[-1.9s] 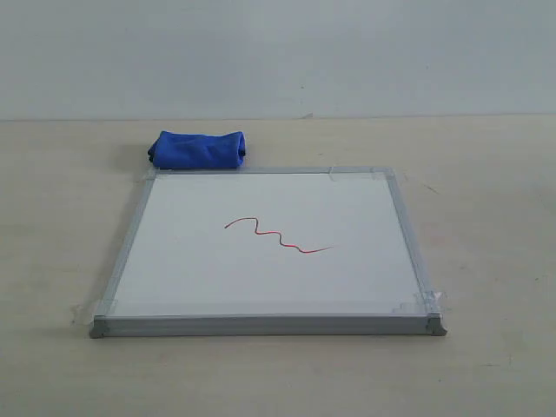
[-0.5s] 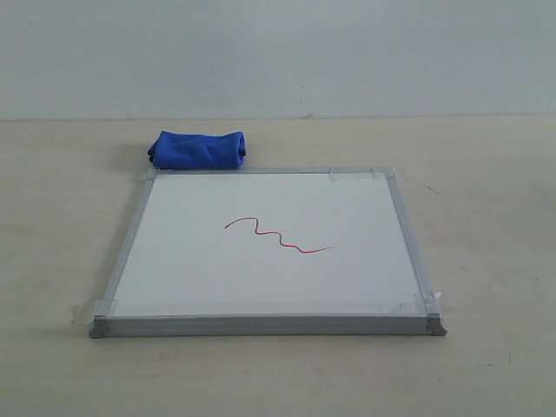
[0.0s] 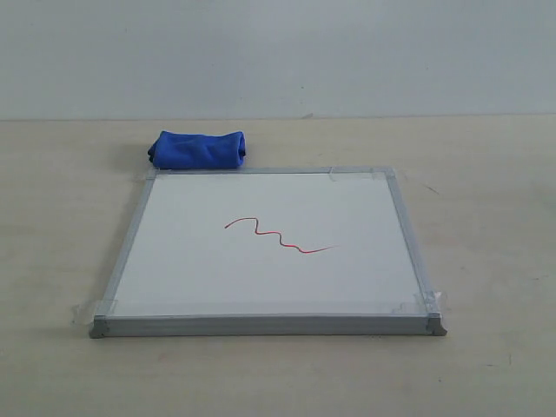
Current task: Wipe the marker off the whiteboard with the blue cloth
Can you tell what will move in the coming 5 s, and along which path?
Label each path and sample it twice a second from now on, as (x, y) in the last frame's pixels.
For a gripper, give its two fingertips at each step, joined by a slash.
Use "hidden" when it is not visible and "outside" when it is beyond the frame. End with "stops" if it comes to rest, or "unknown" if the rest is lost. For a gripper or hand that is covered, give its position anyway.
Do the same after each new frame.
robot's right gripper: outside (457, 63)/(459, 63) (277, 103)/(277, 103) (212, 131)/(212, 131) (196, 135)/(196, 135) (213, 132)/(213, 132) (228, 115)/(228, 115) (298, 97)/(298, 97) (473, 129)/(473, 129) outside outside

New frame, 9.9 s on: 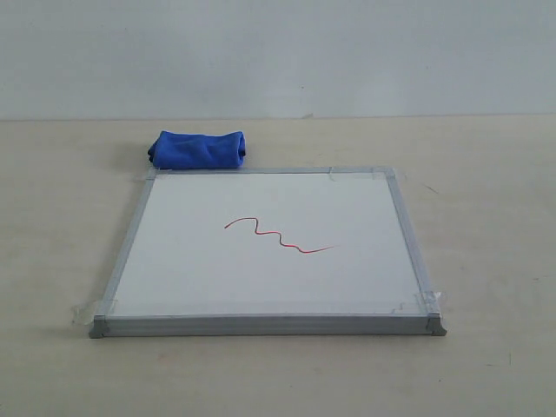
blue cloth: (197, 150) (197, 150) (197, 150) (197, 150) (197, 150) (198, 150) (202, 158) (210, 181) (219, 204) (269, 223) (250, 218)
robot's left gripper: outside outside (124, 32)/(127, 33) (171, 117)/(181, 125) (183, 125)/(215, 140) (192, 150)/(223, 161) (212, 127)/(215, 128) (211, 111)/(215, 112) (230, 198)/(233, 201) (288, 228)/(291, 230) (243, 221)/(247, 222)

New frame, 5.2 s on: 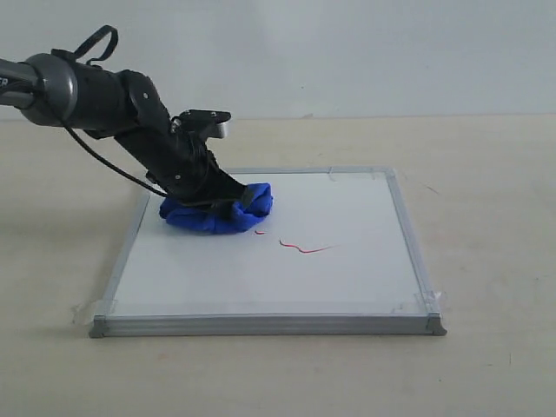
blue cloth: (216, 209) (337, 268) (306, 243) (333, 248) (357, 238) (409, 212) (442, 219) (471, 242) (451, 256) (460, 252) (460, 253)
robot's left gripper: (228, 224)/(231, 225) (349, 278)/(353, 280) (292, 241)/(296, 242) (305, 228)/(309, 229) (363, 220)/(365, 224) (413, 168)/(413, 173) (446, 209)/(445, 214) (469, 239)/(468, 244) (449, 254)/(448, 259) (460, 248)/(458, 254) (460, 243)/(458, 257)

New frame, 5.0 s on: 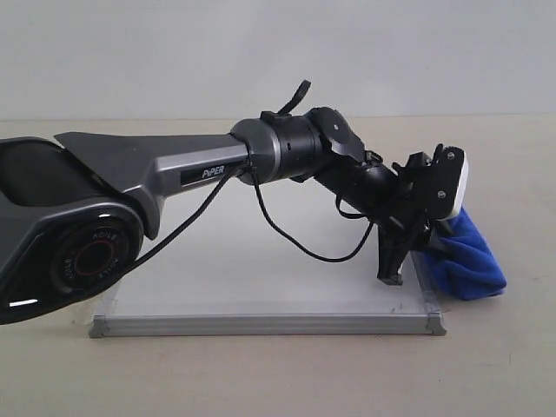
robot's left gripper: (460, 243)/(458, 257) (469, 212)/(468, 271) (482, 127)/(489, 184) (477, 105)/(478, 109) outside outside (101, 45)/(104, 49) outside outside outside outside

